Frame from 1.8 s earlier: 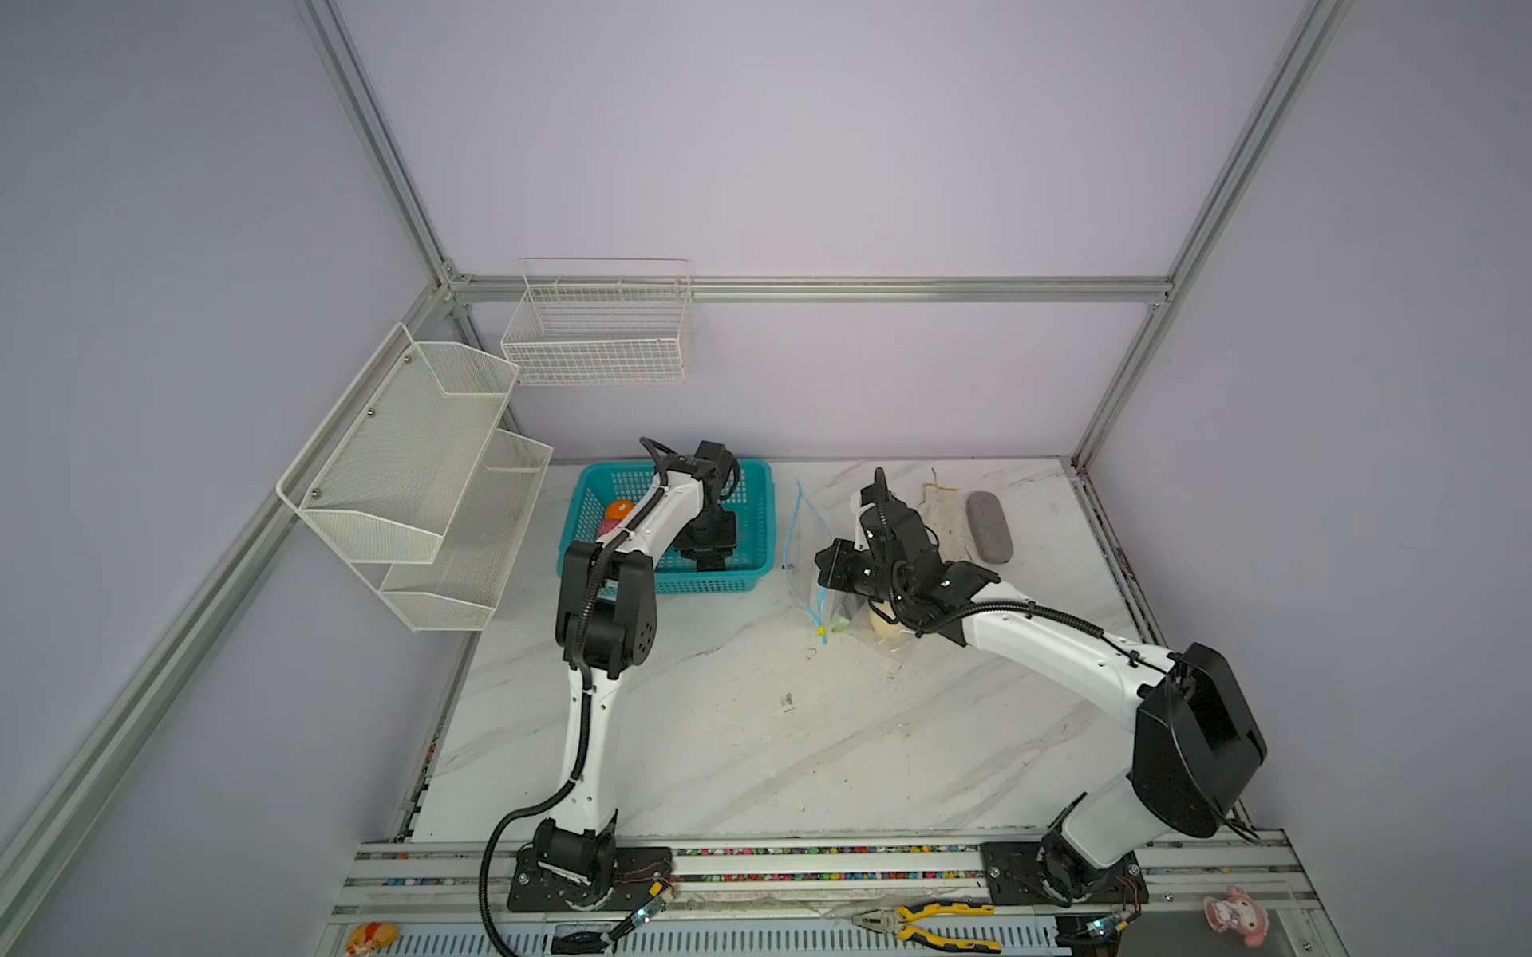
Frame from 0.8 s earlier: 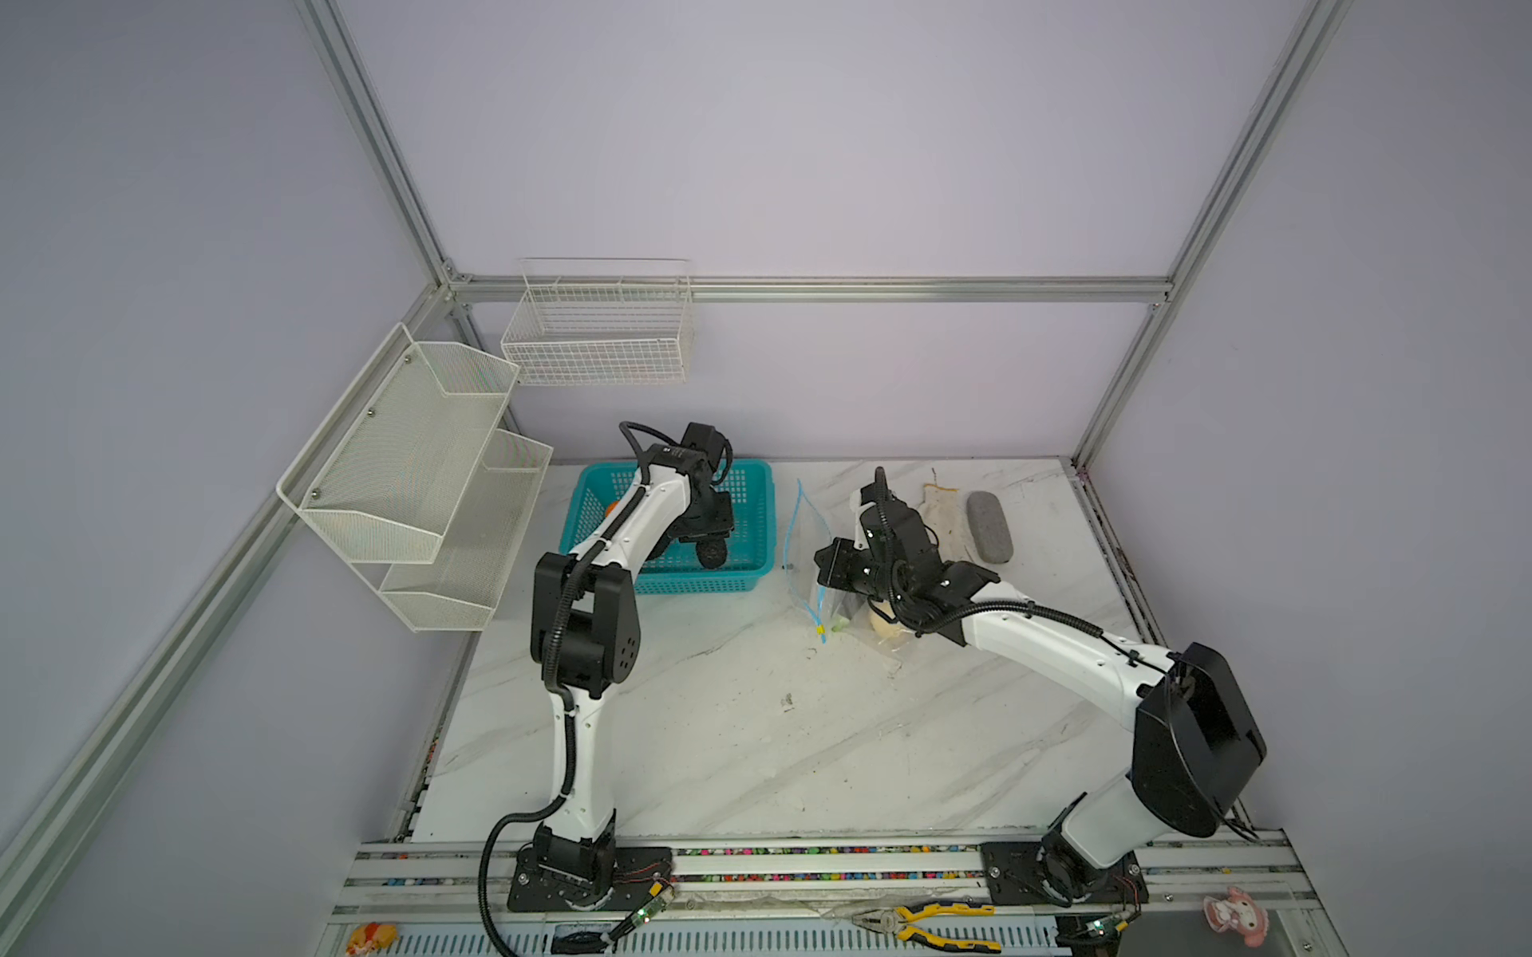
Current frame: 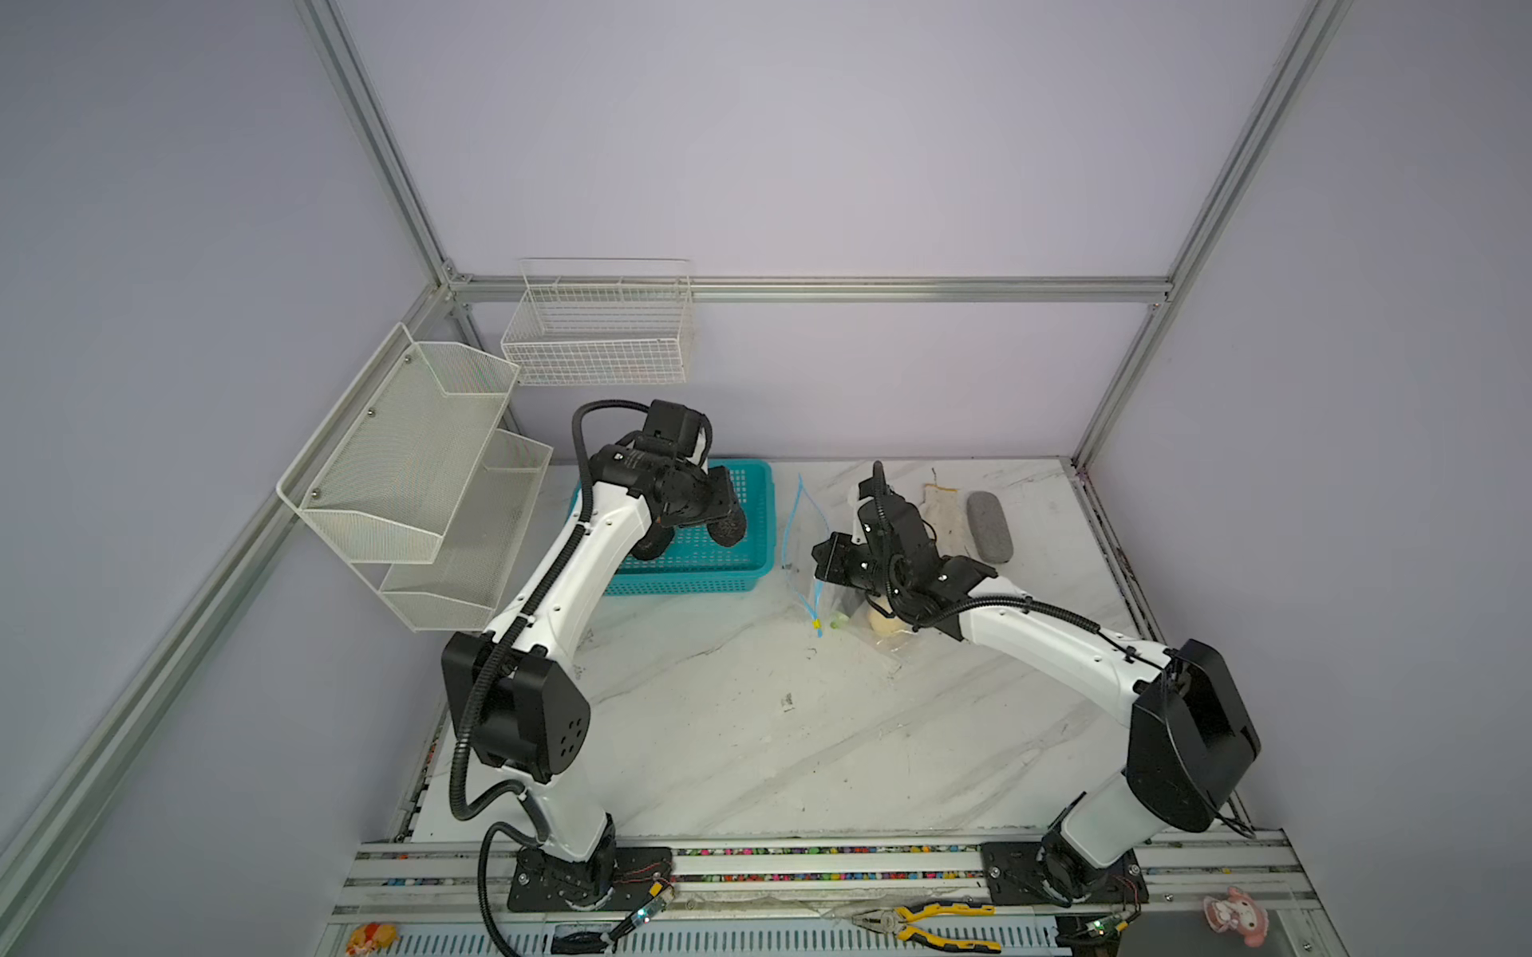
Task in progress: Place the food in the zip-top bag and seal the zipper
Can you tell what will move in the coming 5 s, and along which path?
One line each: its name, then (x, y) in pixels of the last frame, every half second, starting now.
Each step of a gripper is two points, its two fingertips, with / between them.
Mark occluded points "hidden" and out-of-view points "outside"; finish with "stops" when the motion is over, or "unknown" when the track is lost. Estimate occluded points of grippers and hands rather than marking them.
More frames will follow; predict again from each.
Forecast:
dark oval food item: (725, 524) (770, 530) (798, 537) (801, 544) (802, 550) (808, 564) (820, 578) (833, 590) (847, 601) stops
left gripper: (718, 526)/(732, 505) (763, 537)/(773, 509) (792, 546)/(800, 516) (796, 551)/(806, 523) (796, 557)/(808, 528) (802, 561)/(815, 530) (776, 553)/(793, 526) (726, 538)/(749, 522) (676, 522)/(705, 518) (658, 519)/(689, 515) (646, 515)/(681, 511)

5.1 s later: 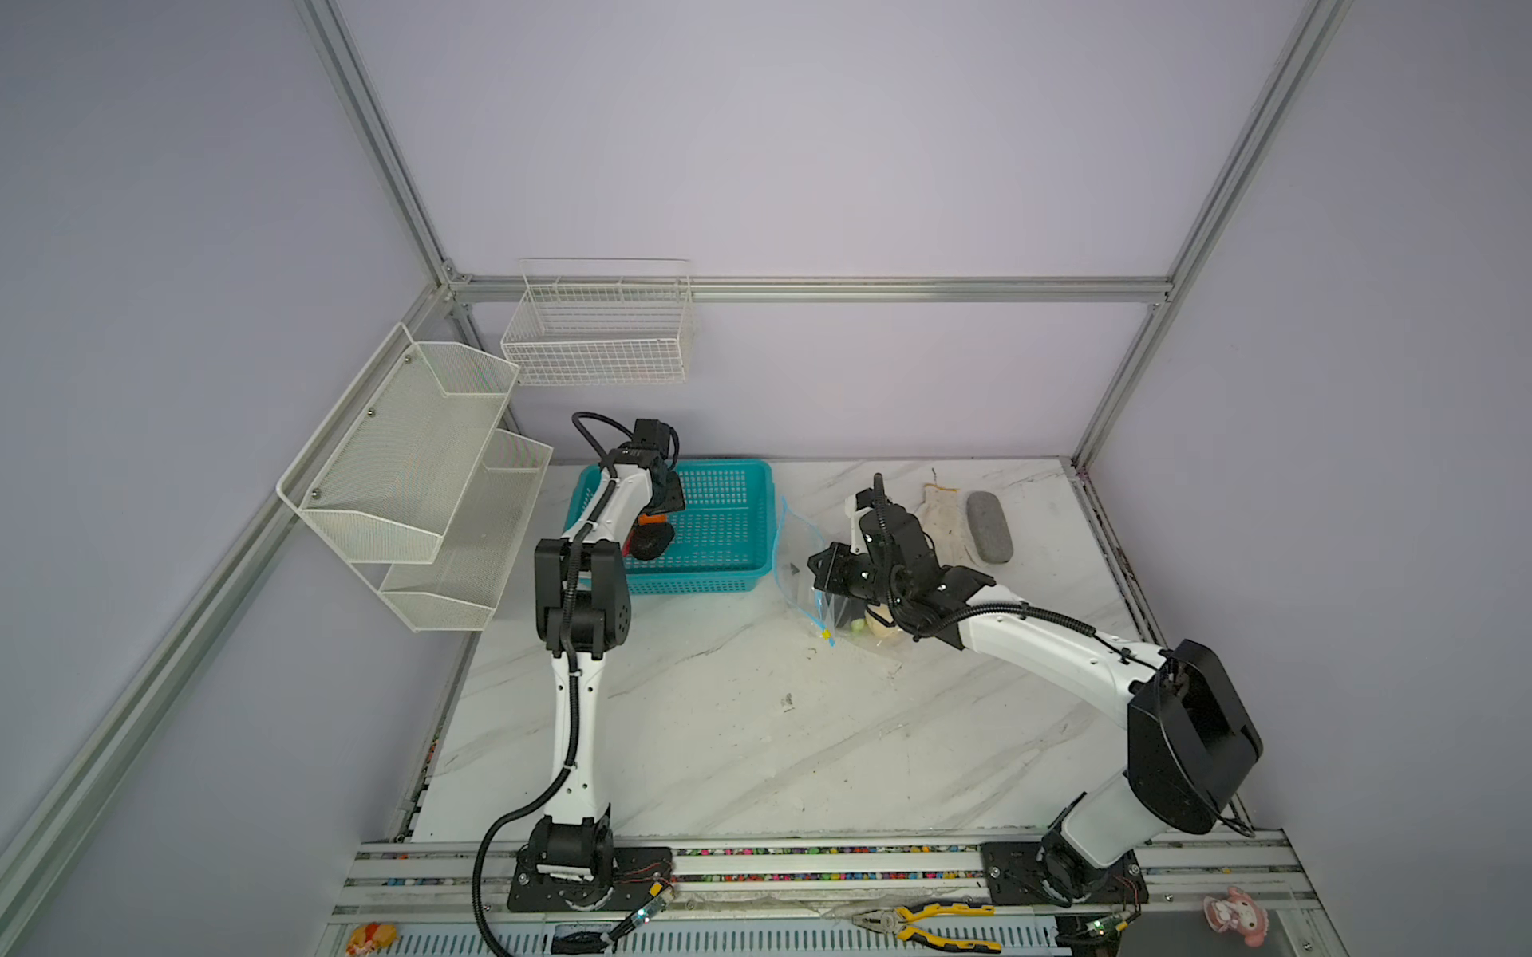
orange food item: (654, 514) (659, 514) (673, 520) (697, 533) (747, 521) (782, 538) (791, 547) (795, 553) (801, 568) (807, 583) (809, 589)
left gripper: (644, 514)/(680, 510) (647, 517)/(679, 513) (661, 523)/(690, 516) (685, 538)/(709, 527) (741, 537)/(750, 506) (779, 559)/(782, 521) (787, 568)/(790, 530) (790, 572)/(792, 534) stops

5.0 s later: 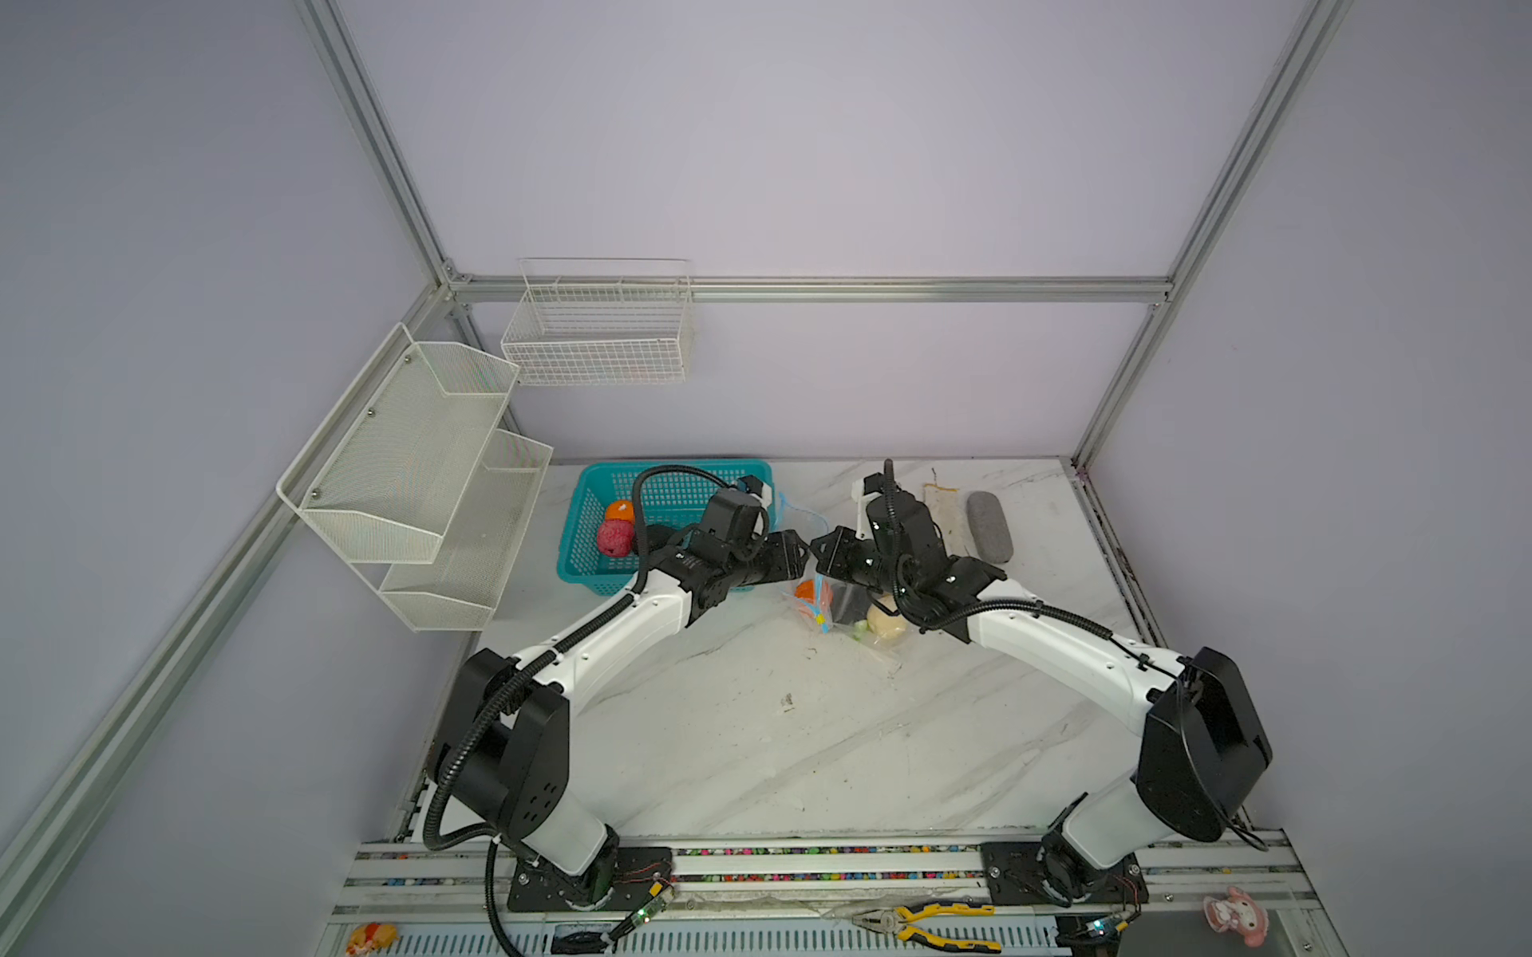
black lumpy food item: (651, 541) hidden (651, 541) (653, 541) (657, 541) (664, 535) (669, 534) (674, 530) (681, 525) (687, 519) (694, 520)
left gripper: (800, 574)/(802, 538) (741, 557)/(744, 525) (698, 546)/(712, 525) (677, 545)/(701, 528) (666, 547)/(693, 527) (657, 541)/(688, 523) (661, 540)/(692, 522) (666, 537)/(696, 518) (672, 532)/(700, 513) (677, 526)/(704, 507) (684, 527)/(710, 508)

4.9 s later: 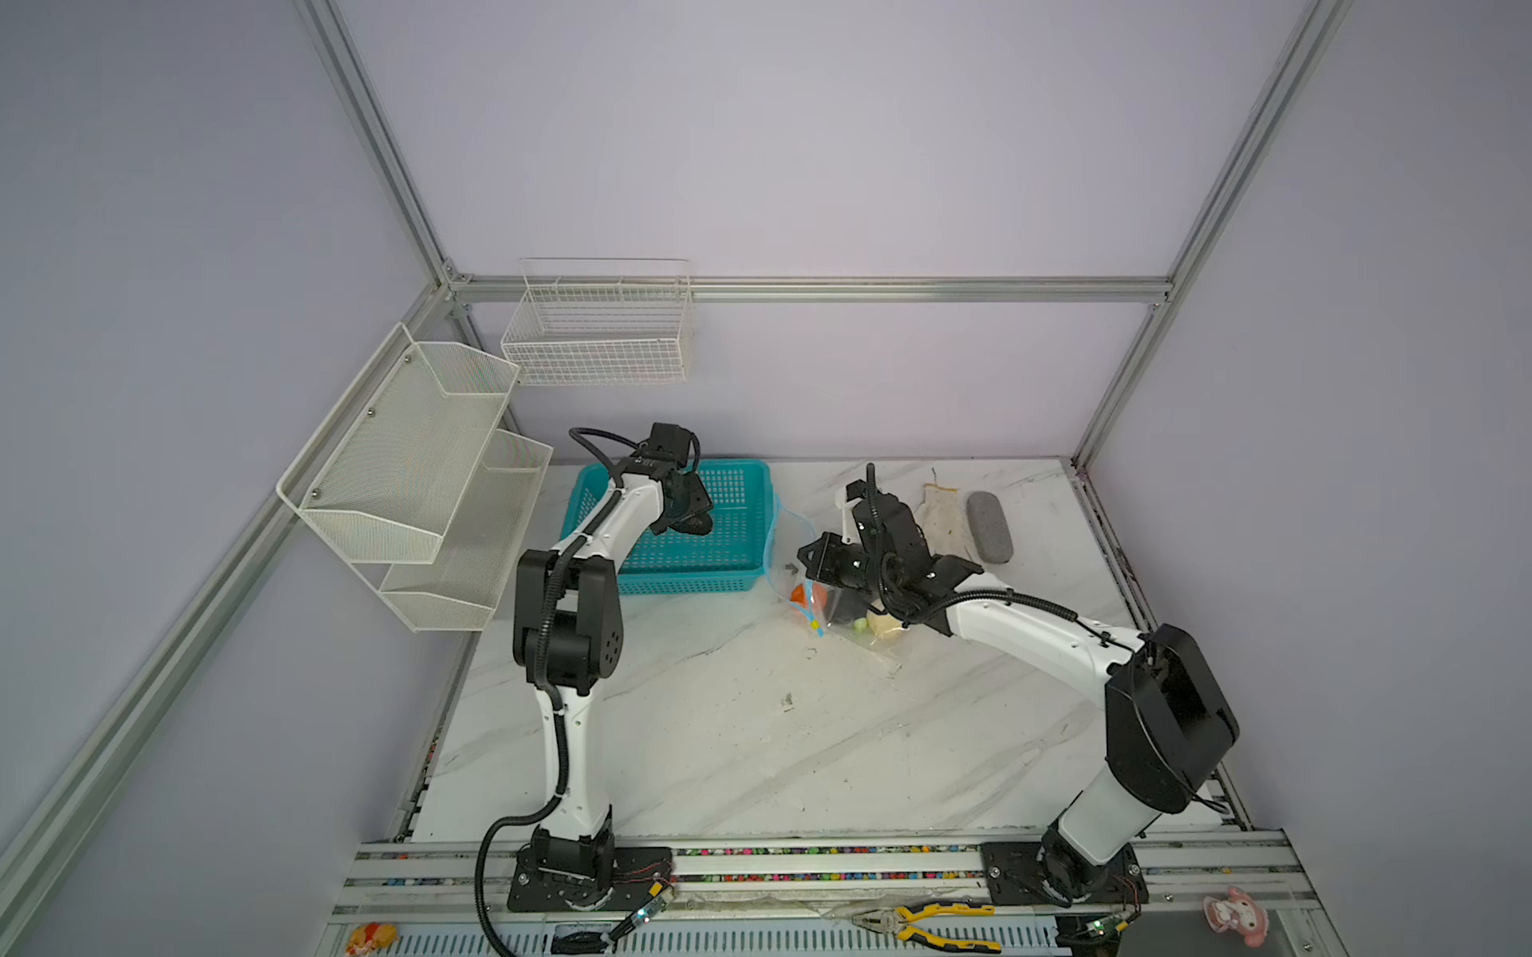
black lumpy food item: (692, 519) (701, 522) (711, 524) (744, 528) (765, 531) (773, 533) (782, 535) (783, 542) stops
left gripper: (682, 526)/(709, 507) (692, 529)/(716, 510) (704, 534)/(725, 514) (740, 540)/(755, 514) (762, 543)/(774, 514) (769, 545)/(783, 514) (777, 547)/(791, 516) (778, 553)/(792, 525) (774, 556)/(790, 532) (775, 555)/(789, 525) (789, 561)/(796, 525)
right gripper: (800, 550)/(802, 560) (792, 548)/(795, 557) (788, 543)/(790, 553) (785, 540)/(787, 550) (784, 536)/(786, 545) (791, 525)/(793, 534) (798, 517)/(801, 527) (800, 517)/(802, 526) (804, 523)/(806, 532) stops

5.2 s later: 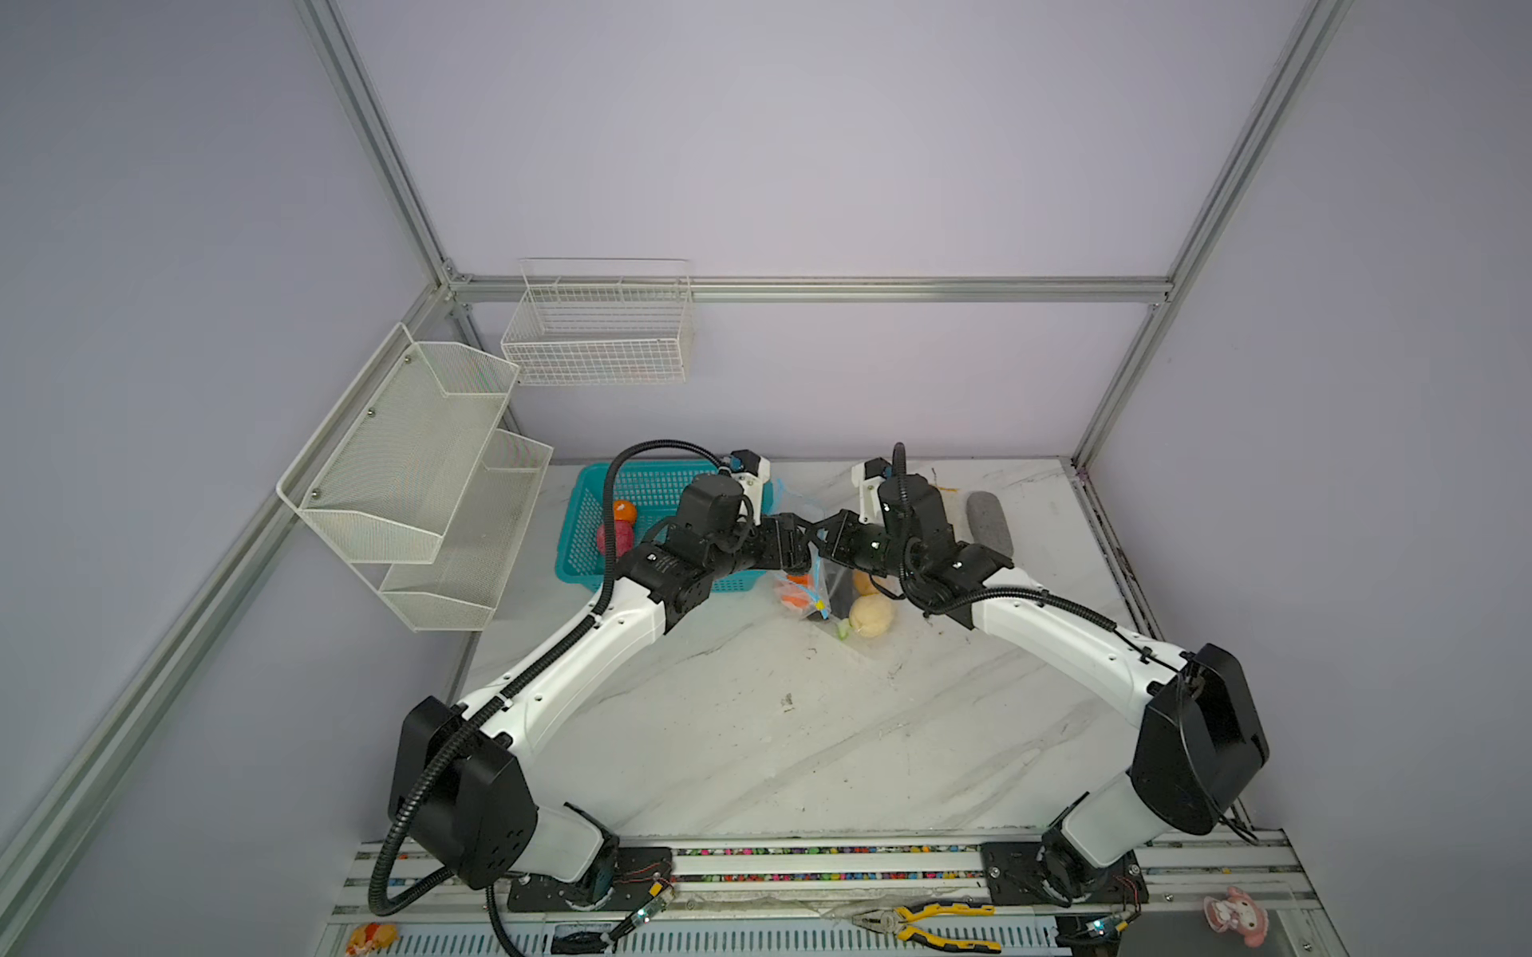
left gripper: (797, 567)/(800, 529) (801, 567)/(801, 529) (799, 568)/(802, 530) (798, 569)/(802, 534) (800, 569)/(804, 533) (802, 569)/(804, 531) (792, 569)/(797, 529) (744, 557)/(746, 524) (728, 557)/(730, 526) (703, 555)/(716, 533) (678, 552)/(702, 539)

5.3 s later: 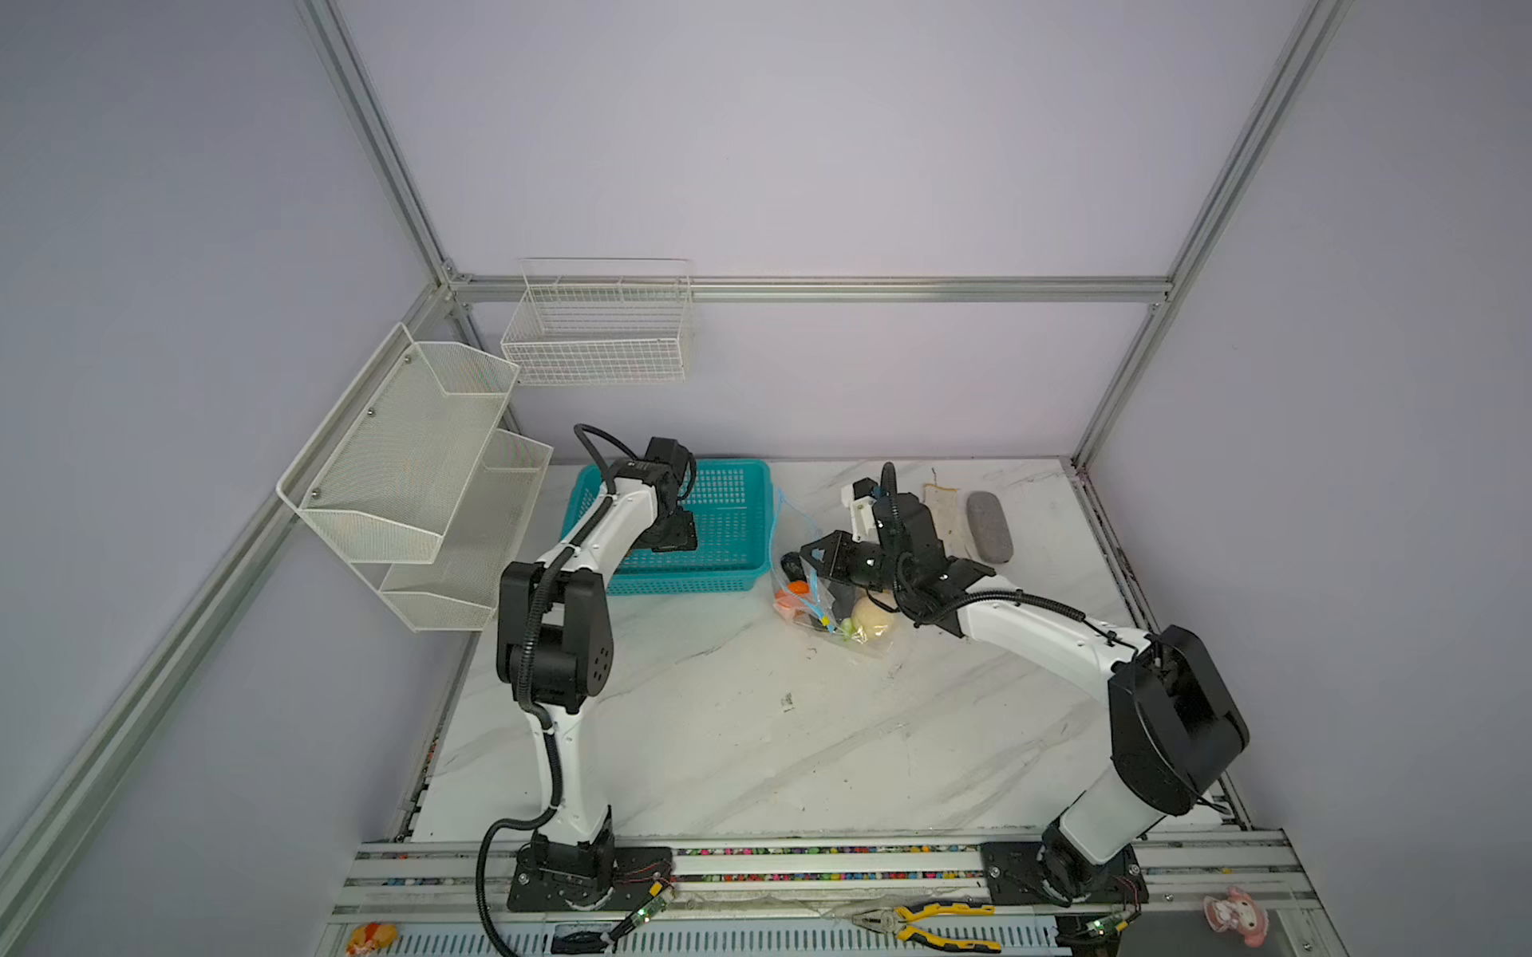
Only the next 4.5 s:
red round fruit: hidden hidden (615, 543) (616, 543) (617, 543) (618, 543) (623, 539) (640, 534) (666, 536) (699, 538)
left gripper: (663, 550)/(694, 543) (638, 541)/(672, 537) (618, 536)/(654, 534) (609, 537)/(647, 535) (607, 540)/(643, 537) (604, 540)/(640, 537) (609, 535)/(644, 532) (625, 532)/(659, 527) (652, 534)/(686, 530) (685, 538)/(718, 534)

